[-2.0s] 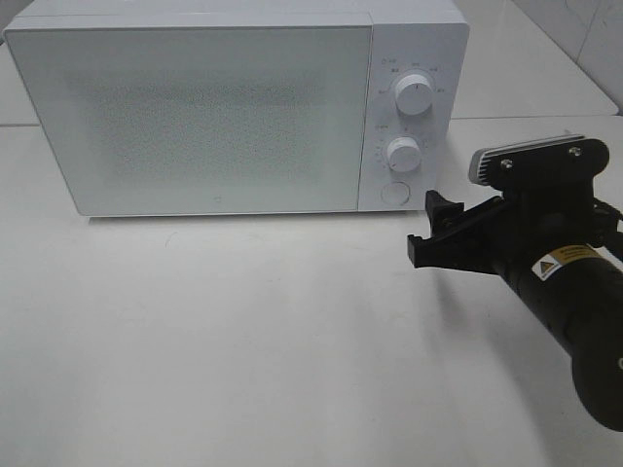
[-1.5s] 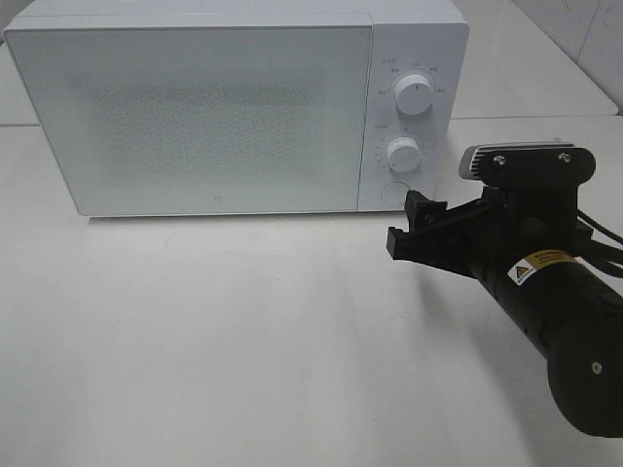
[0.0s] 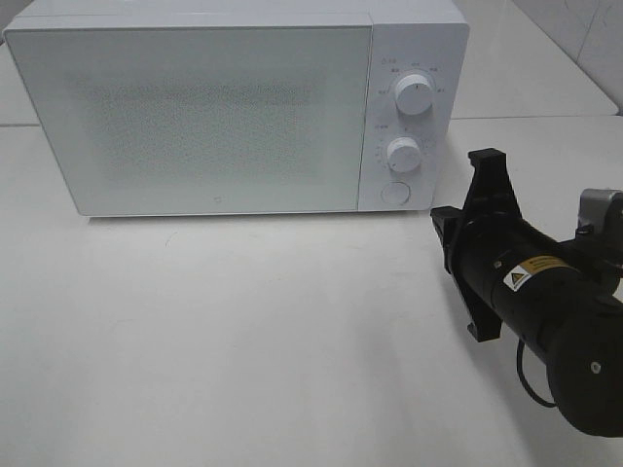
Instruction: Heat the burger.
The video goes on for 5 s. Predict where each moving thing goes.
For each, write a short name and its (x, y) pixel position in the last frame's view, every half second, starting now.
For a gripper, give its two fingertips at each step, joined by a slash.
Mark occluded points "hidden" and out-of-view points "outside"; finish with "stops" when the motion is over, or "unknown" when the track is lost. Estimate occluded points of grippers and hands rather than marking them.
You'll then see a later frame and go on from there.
white microwave door: (202, 122) (202, 122) (202, 122) (202, 122) (202, 122) (202, 122) (192, 139) (162, 182) (119, 209) stops
right gripper: (437, 209)/(438, 217) (420, 208)/(421, 216) (403, 207)/(404, 214) (394, 196)/(395, 203) (393, 192)/(394, 199) (393, 191)/(394, 197) (393, 189)/(394, 196) (392, 188)/(392, 195) (389, 189)/(390, 195) (379, 190)/(381, 195) (393, 199)/(397, 198)

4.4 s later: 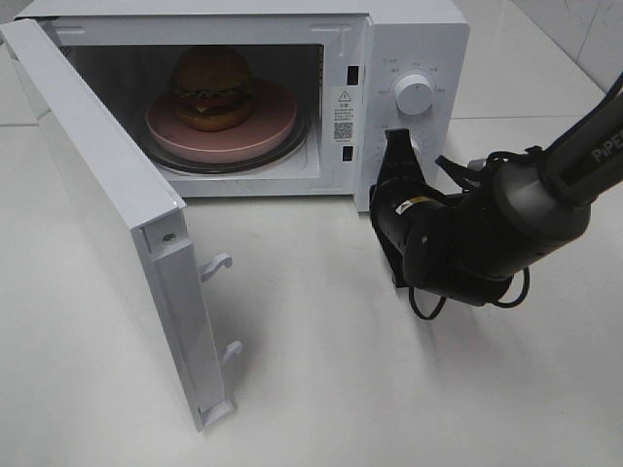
right gripper: (377, 188)/(378, 195) (390, 197)/(393, 198) (404, 222)/(410, 217) (438, 273)/(446, 273) (460, 282)/(472, 286) (449, 267)/(458, 271) (434, 250)/(439, 255) (409, 217)/(413, 222) (357, 187)/(362, 192) (308, 179)/(313, 184) (273, 174)/(278, 183)

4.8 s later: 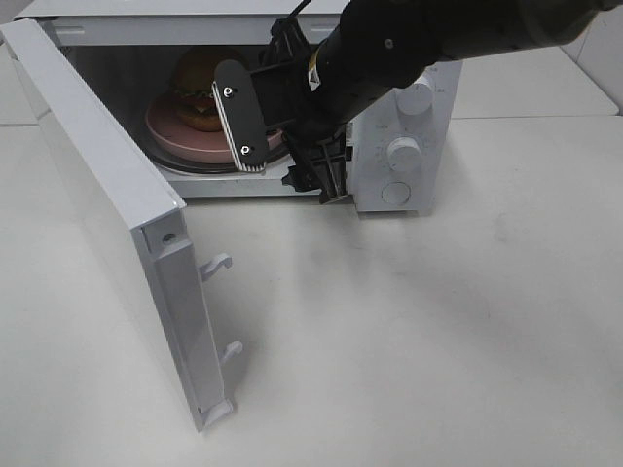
pink plate: (221, 120) (221, 120) (221, 120) (221, 120) (233, 119) (230, 122) (220, 127) (225, 138) (242, 154) (282, 180) (338, 216)
burger with lettuce and tomato: (211, 89) (211, 89) (211, 89) (211, 89) (225, 87) (221, 88) (208, 94) (209, 106) (222, 122) (258, 144) (310, 174)
right gripper: (282, 179)/(287, 184) (260, 166)/(264, 182) (241, 153)/(245, 179) (239, 142)/(245, 169) (244, 149)/(246, 159) (248, 153)/(250, 162) (250, 159)/(253, 168) (267, 169)/(270, 179) (295, 184)/(298, 194) (341, 219)/(344, 230) (397, 275)/(404, 288)

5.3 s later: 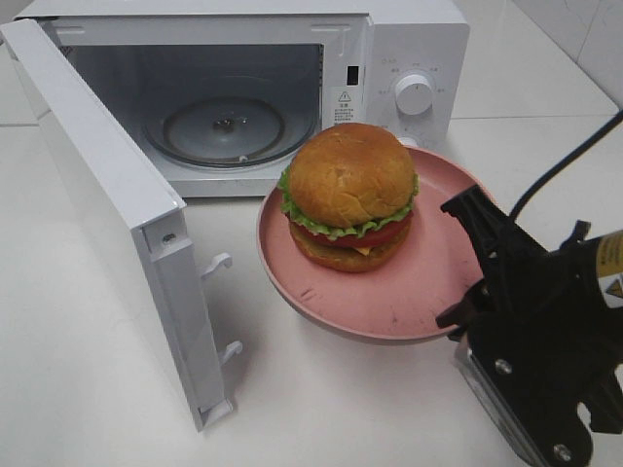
pink plate: (380, 242) (444, 267) (512, 269) (579, 240) (621, 229) (621, 209) hidden hidden hidden (621, 329) (621, 341)
burger with lettuce and tomato: (350, 197) (411, 211) (481, 208) (552, 177) (620, 175) hidden hidden hidden hidden hidden hidden
right gripper: (438, 320)/(450, 335) (506, 353)/(519, 371) (569, 360)/(581, 379) (612, 326)/(616, 344) outside outside outside outside (612, 294)/(613, 308) (587, 318)/(588, 332) (573, 327)/(570, 342)

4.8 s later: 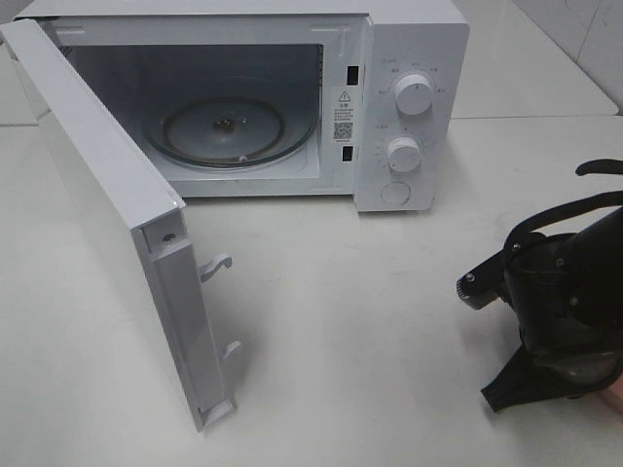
right gripper: (572, 329)/(572, 342) (575, 327)/(565, 342) (578, 356)/(537, 328) (583, 360)/(518, 307) (611, 349)/(562, 319) outside outside outside outside outside outside

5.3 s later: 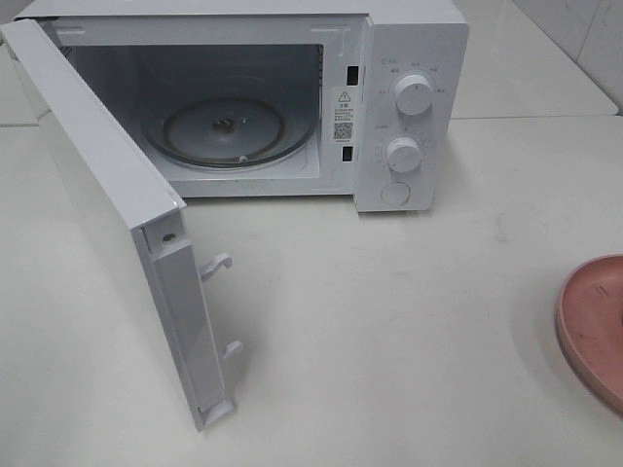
white microwave door: (115, 211) (115, 211) (115, 211) (115, 211) (115, 211) (149, 187) (192, 158) (202, 131) (202, 126) stops
left gripper: outside outside outside outside outside outside (121, 148)/(128, 153) (170, 115)/(177, 119) (227, 103)/(235, 106) (274, 122)/(282, 125) (290, 94)/(297, 96)

